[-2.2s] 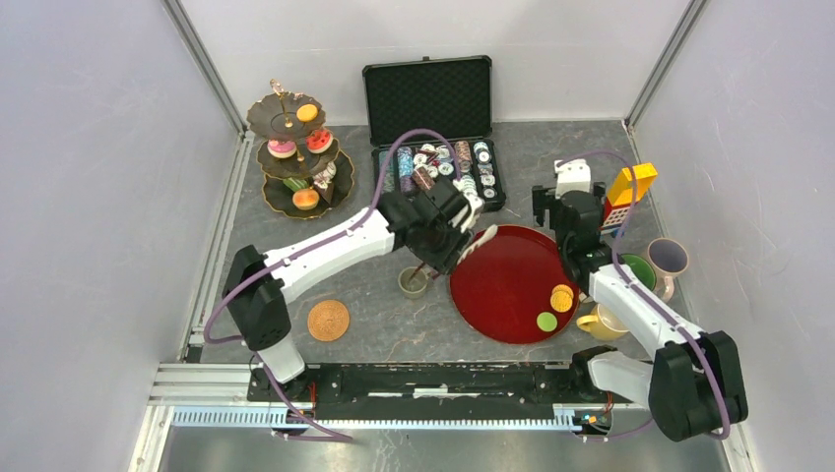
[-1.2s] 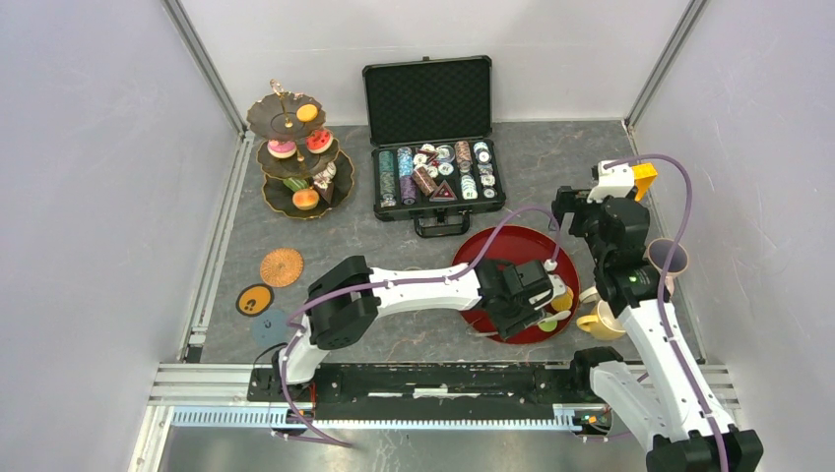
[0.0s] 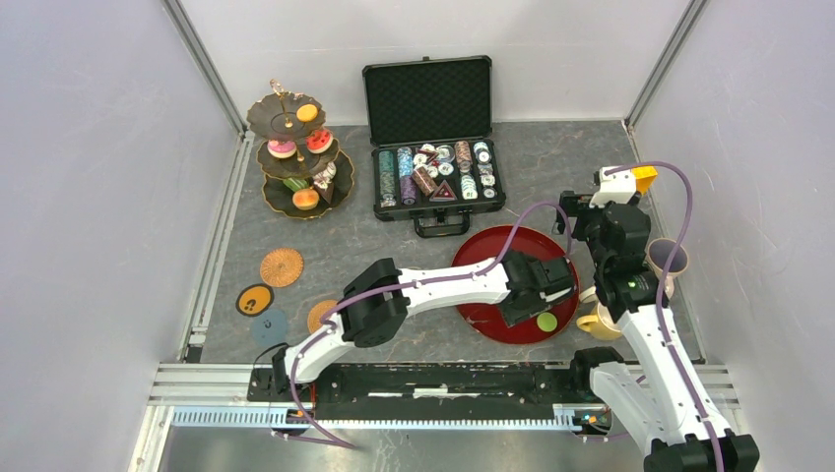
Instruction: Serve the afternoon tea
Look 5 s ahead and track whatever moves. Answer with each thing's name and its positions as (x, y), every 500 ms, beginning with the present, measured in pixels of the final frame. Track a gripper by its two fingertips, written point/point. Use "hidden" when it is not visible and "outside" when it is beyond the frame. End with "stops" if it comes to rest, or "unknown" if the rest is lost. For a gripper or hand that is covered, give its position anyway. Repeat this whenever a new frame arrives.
first orange macaron: hidden hidden hidden (304, 107) hidden hidden hidden hidden (267, 117) stops
white-tipped serving tongs: (526, 301) (497, 275) (397, 213) (299, 154) (265, 131) (266, 126) (266, 128) (261, 145) (294, 184) (368, 245) (465, 285)
robot's left gripper: (500, 303)/(508, 319) (485, 286)/(494, 301) (380, 232)/(396, 241) (267, 176)/(286, 174) (256, 160)/(274, 156) (260, 155)/(277, 151) (258, 156)/(280, 150) (251, 156)/(275, 150) (273, 189)/(295, 185) (352, 249)/(370, 254) (467, 313)/(481, 327)
robot's right gripper: (557, 205)/(600, 204) (541, 197)/(581, 197) (511, 217)/(546, 210) (509, 209)/(545, 198) (511, 208)/(547, 198) (511, 210)/(547, 200) (511, 211)/(547, 201) (510, 211)/(546, 202) (508, 213)/(543, 204) (516, 206)/(553, 198) (546, 222)/(588, 216)

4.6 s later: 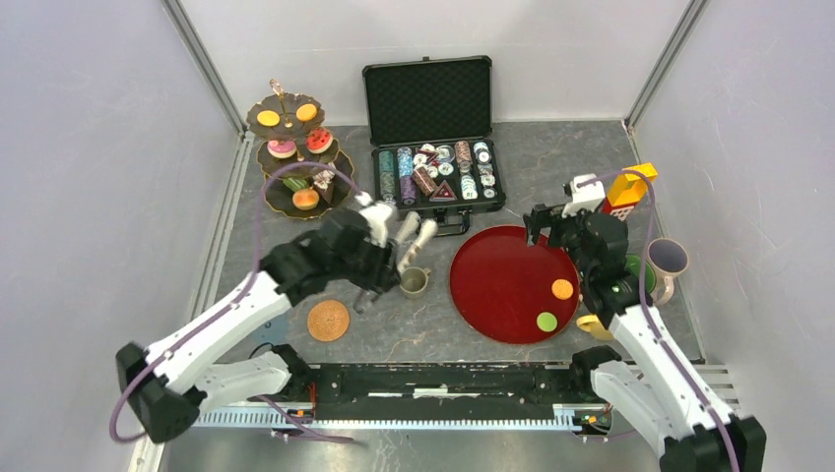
second orange macaron: (562, 288) (562, 288) (562, 288) (562, 288) (562, 288) hidden hidden (378, 151) (329, 130) (295, 116) (282, 108)
white-tipped serving tongs: (393, 261) (481, 290) (527, 308) (526, 302) (522, 295) (498, 281) (467, 266) (358, 204) (313, 183) (288, 170) (279, 159)
robot's left gripper: (384, 273)/(401, 280) (490, 315)/(503, 331) (504, 304)/(516, 324) (505, 297)/(516, 316) (508, 300)/(516, 315) (492, 287)/(501, 302) (443, 274)/(455, 288) (347, 217)/(365, 224) (304, 200)/(324, 203) (277, 192)/(297, 192) (267, 180)/(288, 179)
robot's right gripper: (525, 214)/(564, 206) (556, 217)/(601, 212) (568, 220)/(615, 215) (565, 224)/(612, 218) (565, 223)/(612, 217) (563, 222)/(609, 216) (548, 204)/(590, 202) (520, 177)/(562, 175) (479, 204)/(516, 190) (477, 206)/(514, 191) (476, 210)/(512, 195)

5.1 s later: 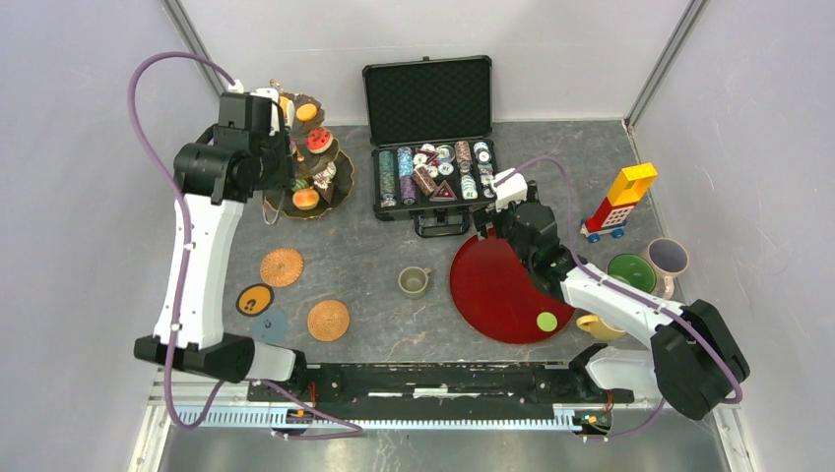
second orange macaron: (280, 107) hidden hidden hidden hidden (274, 125) stops
white-tipped serving tongs: (278, 156) (268, 142) (269, 142) (270, 148) (271, 154) (284, 168) (352, 217) (401, 240) (452, 291) (496, 325) (504, 324)
robot's left gripper: (267, 178)/(287, 177) (261, 170)/(279, 167) (262, 173)/(280, 170) (266, 178)/(286, 176) (262, 178)/(285, 174) (270, 185)/(294, 181) (344, 232)/(364, 234) (392, 254)/(412, 259) (457, 310)/(474, 322) (481, 332)/(498, 347) (483, 328)/(496, 347)
robot's right gripper: (477, 210)/(513, 194) (476, 210)/(512, 194) (474, 210)/(510, 194) (472, 216)/(507, 198) (470, 218)/(504, 200) (470, 218)/(503, 200) (473, 219)/(506, 201) (476, 213)/(511, 196) (515, 210)/(558, 197) (533, 225)/(577, 214) (539, 228)/(584, 217)

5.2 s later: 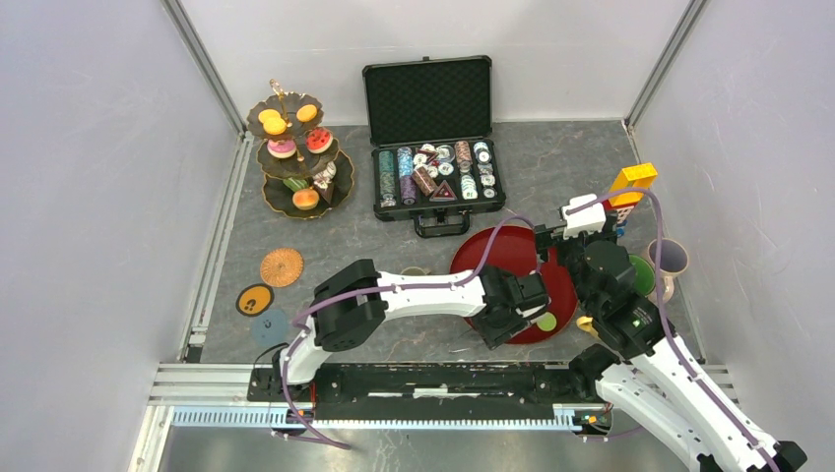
green macaron: (547, 321) (534, 313) (532, 314) (532, 314) (532, 314) (532, 314) (533, 314) (534, 316) (532, 299) (530, 271) (528, 245)
white-tipped serving tongs: (504, 323) (497, 314) (495, 306) (490, 307) (492, 305) (495, 304) (497, 305) (496, 308) (497, 304) (498, 297) (500, 288)
robot's left gripper: (478, 327)/(489, 344) (464, 314)/(476, 331) (468, 303)/(477, 325) (466, 291)/(468, 314) (469, 290)/(469, 314) (474, 292)/(474, 316) (478, 298)/(478, 317) (474, 295)/(473, 318) (475, 301)/(474, 315) (473, 290)/(473, 304) (473, 285)/(475, 298)
robot's right gripper: (538, 227)/(583, 216) (533, 227)/(577, 215) (538, 227)/(583, 215) (551, 227)/(599, 216) (564, 226)/(614, 218) stops

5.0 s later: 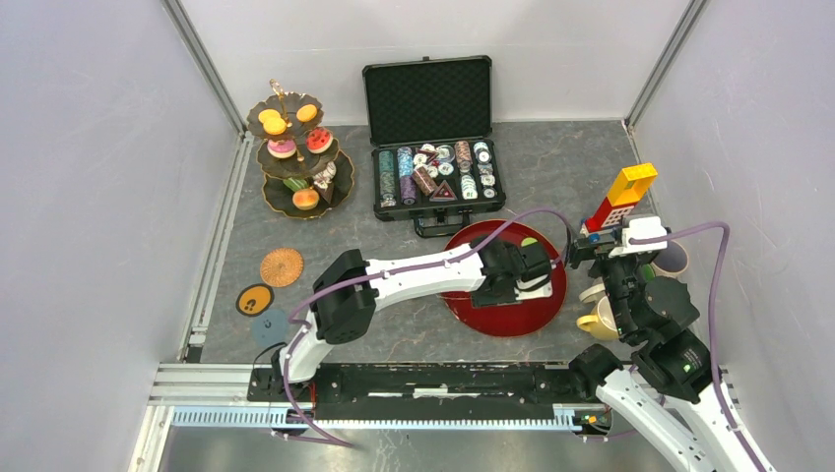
green macaron: (528, 245) (529, 245) (530, 245) (530, 245) (530, 245) (530, 245) hidden hidden hidden (437, 175) (337, 128)
white-tipped serving tongs: (500, 289) (497, 286) (493, 283) (487, 295) (490, 296) (503, 283) (509, 270) (501, 266) (476, 253) (413, 212) (325, 170)
robot's left gripper: (473, 284)/(475, 298) (474, 283)/(487, 296) (472, 292)/(489, 307) (462, 298)/(484, 316) (464, 304)/(479, 317) (486, 290)/(502, 302) (485, 281)/(500, 293) (490, 282)/(503, 292) (470, 270)/(484, 280) (397, 232)/(413, 238) (305, 190)/(323, 190)
robot's right gripper: (568, 224)/(618, 217) (568, 226)/(619, 219) (564, 228)/(613, 220) (559, 230)/(607, 221) (555, 230)/(602, 221) (555, 230)/(602, 222) (556, 230)/(604, 222) (554, 230)/(601, 222) (544, 221)/(591, 214) (509, 185)/(552, 180) (498, 209)/(538, 198)

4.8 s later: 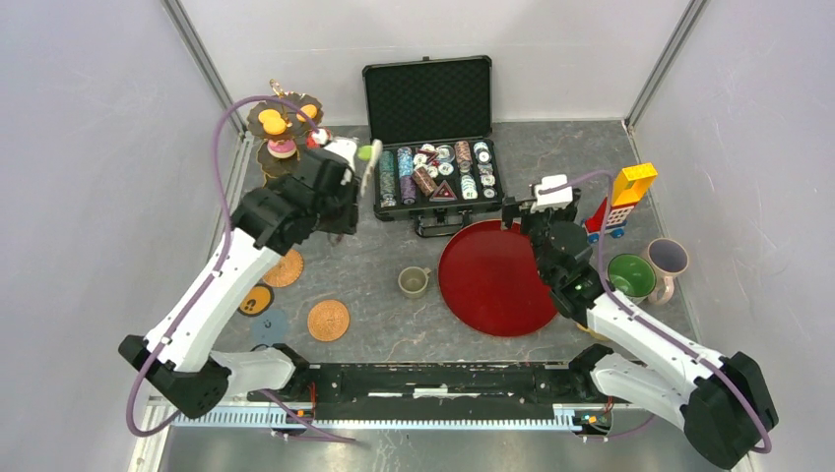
green macaron: (367, 153) (303, 101) hidden hidden hidden hidden hidden hidden (295, 134) stops
white-tipped serving tongs: (351, 193) (297, 145) (291, 150) (289, 156) (285, 156) (288, 157) (289, 158) (306, 171) (346, 213) (368, 247) (375, 255)
robot's left gripper: (338, 215)/(356, 218) (292, 166)/(310, 165) (286, 177)/(304, 176) (280, 186)/(298, 185) (275, 180)/(294, 179) (275, 178)/(298, 176) (274, 175)/(297, 173) (290, 180)/(312, 179) (332, 227)/(351, 230) (357, 270)/(374, 271) (369, 280)/(385, 280)
robot's right gripper: (507, 193)/(550, 187) (490, 214)/(531, 200) (486, 219)/(524, 203) (485, 220)/(522, 203) (483, 221)/(520, 204) (481, 222)/(518, 205) stops

